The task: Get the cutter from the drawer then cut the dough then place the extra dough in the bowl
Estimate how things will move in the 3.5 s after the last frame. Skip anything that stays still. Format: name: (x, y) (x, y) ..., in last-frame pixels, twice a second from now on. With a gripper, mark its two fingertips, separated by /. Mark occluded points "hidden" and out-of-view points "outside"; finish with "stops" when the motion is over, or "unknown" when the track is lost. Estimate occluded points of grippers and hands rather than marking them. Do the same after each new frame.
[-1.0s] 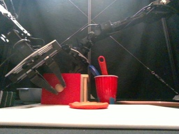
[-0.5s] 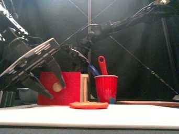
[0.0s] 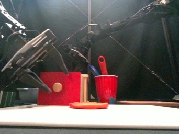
round metal dough cutter: hidden hidden hidden hidden hidden hidden (71, 64) (104, 57)
left gripper: (68, 75)/(51, 91) (55, 57)/(44, 75) (42, 50)/(37, 68) (41, 54)/(35, 71) (40, 56)/(35, 72) (40, 57)/(35, 73) (41, 57)/(36, 73) (43, 58)/(37, 73)
right gripper: (73, 75)/(71, 74) (71, 70)/(69, 69) (71, 59)/(68, 58) (70, 69)/(66, 68) (69, 75)/(66, 74) (67, 80)/(65, 79) (75, 57)/(73, 55) (107, 50)/(105, 48)

